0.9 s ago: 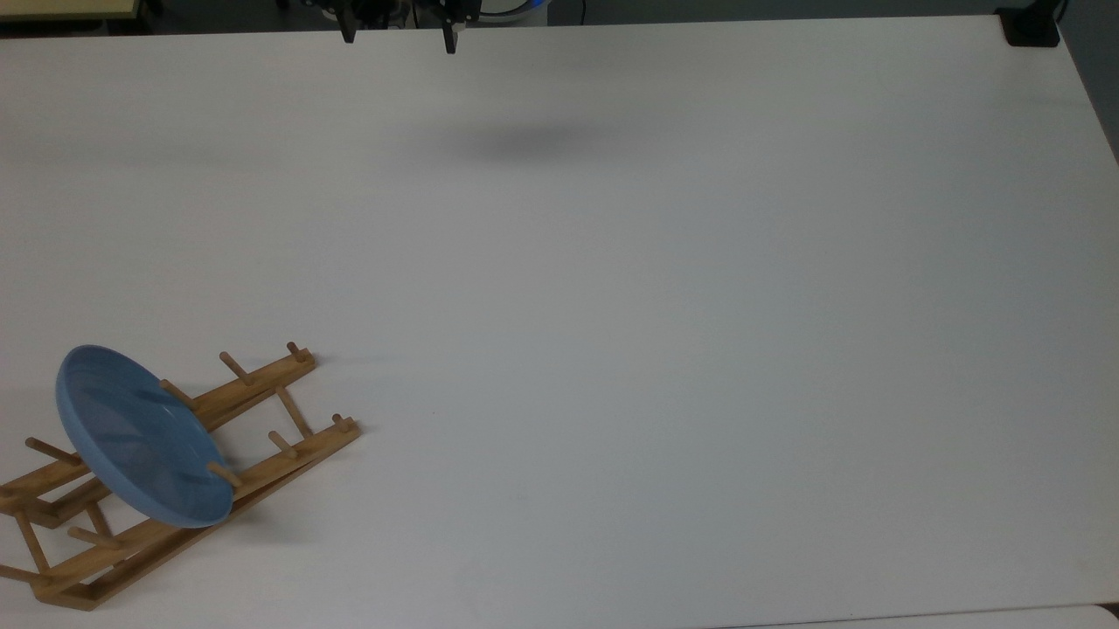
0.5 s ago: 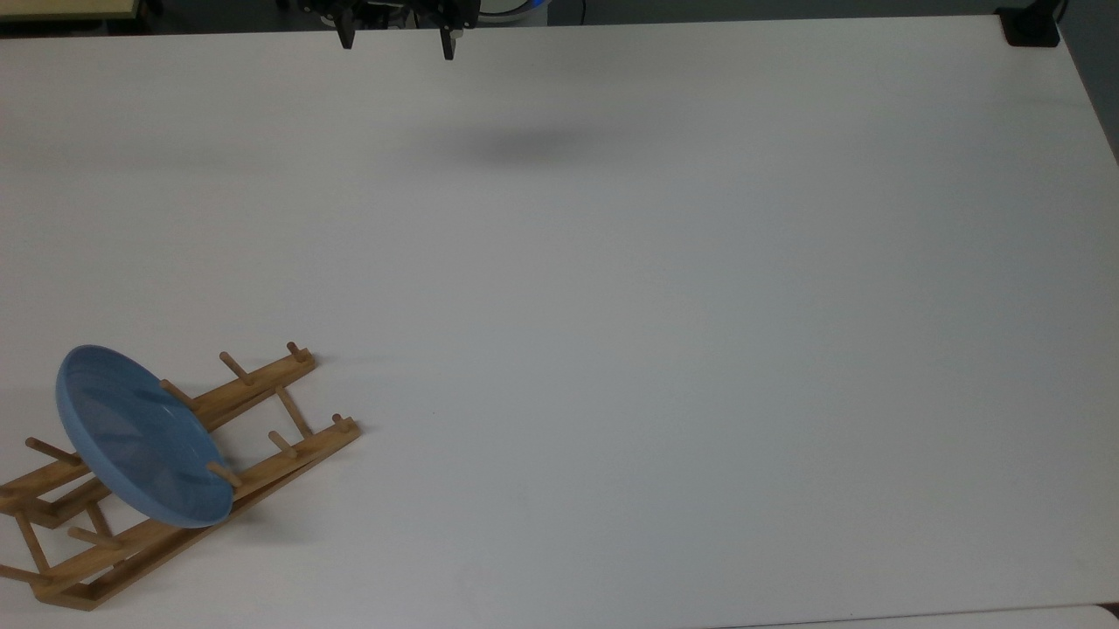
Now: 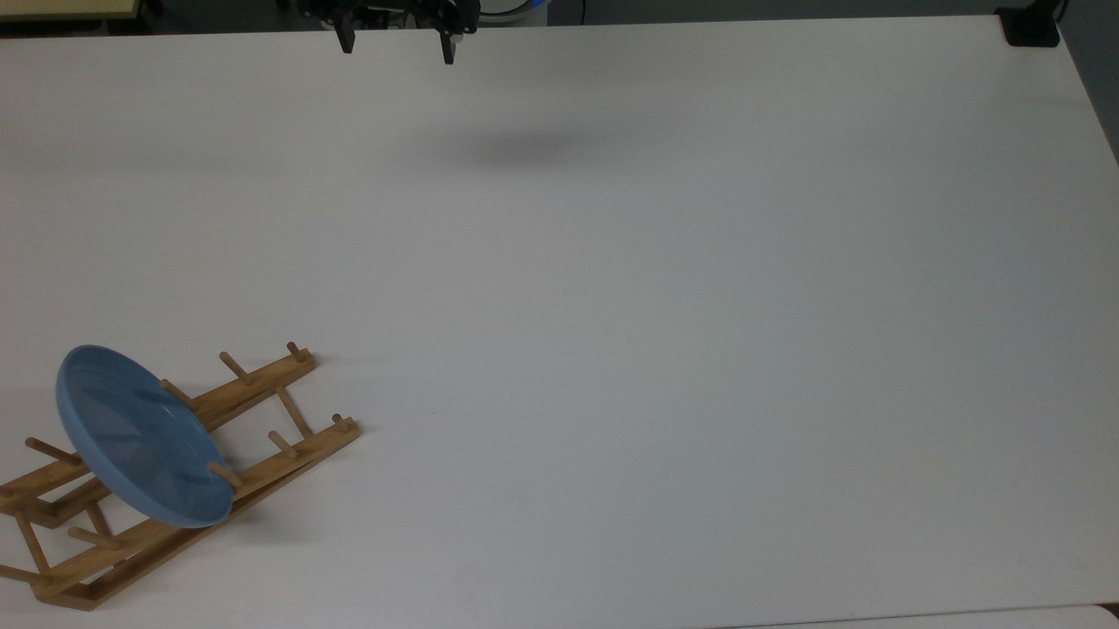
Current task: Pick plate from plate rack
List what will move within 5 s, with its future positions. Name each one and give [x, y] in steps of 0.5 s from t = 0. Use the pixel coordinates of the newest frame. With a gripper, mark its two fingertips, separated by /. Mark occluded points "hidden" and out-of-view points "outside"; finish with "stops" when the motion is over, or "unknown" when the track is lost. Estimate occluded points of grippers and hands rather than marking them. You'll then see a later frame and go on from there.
blue plate: [145, 437] [145, 437] [145, 437] [145, 437] [145, 437] [142, 437] [142, 435] [136, 443] [86, 399] [147, 393] [363, 310]
gripper: [354, 47]/[447, 57] [330, 82]/[425, 93] [155, 194]/[262, 222] outside/[89, 298] [48, 329]/[92, 342] [38, 359]/[66, 367] [34, 365]/[61, 373] [50, 371]/[58, 373] outside [38, 319]/[43, 321] [262, 290]/[266, 291]

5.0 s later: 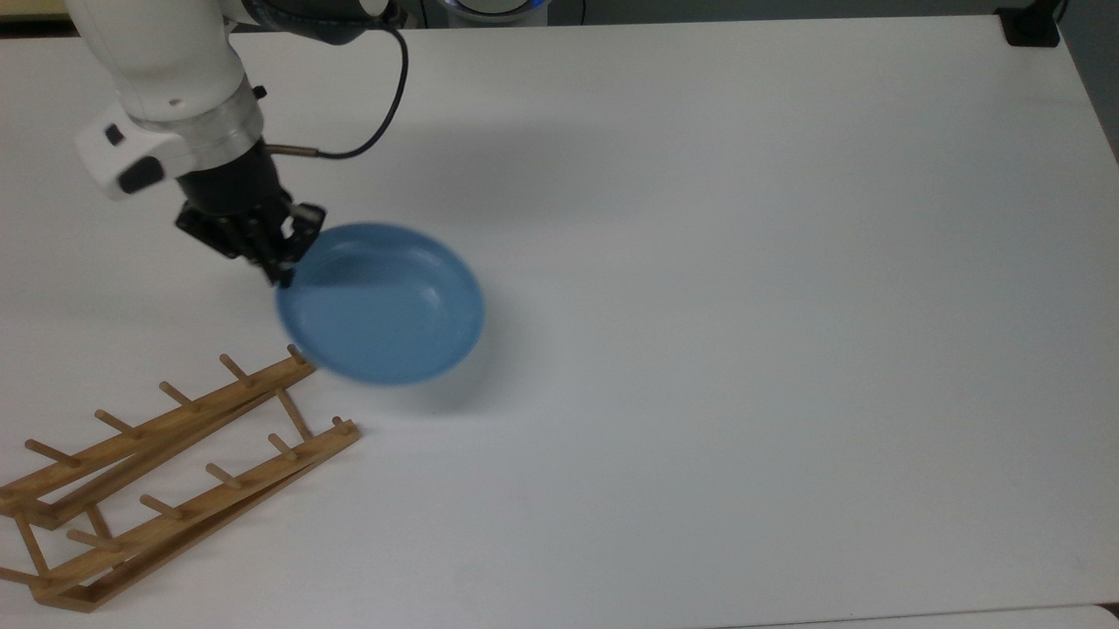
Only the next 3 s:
blue plate: [379, 304] [434, 194] [440, 170] [442, 185] stops
gripper: [274, 284]/[278, 285] [352, 226]/[356, 224] [379, 217]/[382, 214] [362, 237]/[389, 210] [291, 222]/[362, 178] [267, 151]/[358, 128] [256, 37]/[357, 49]

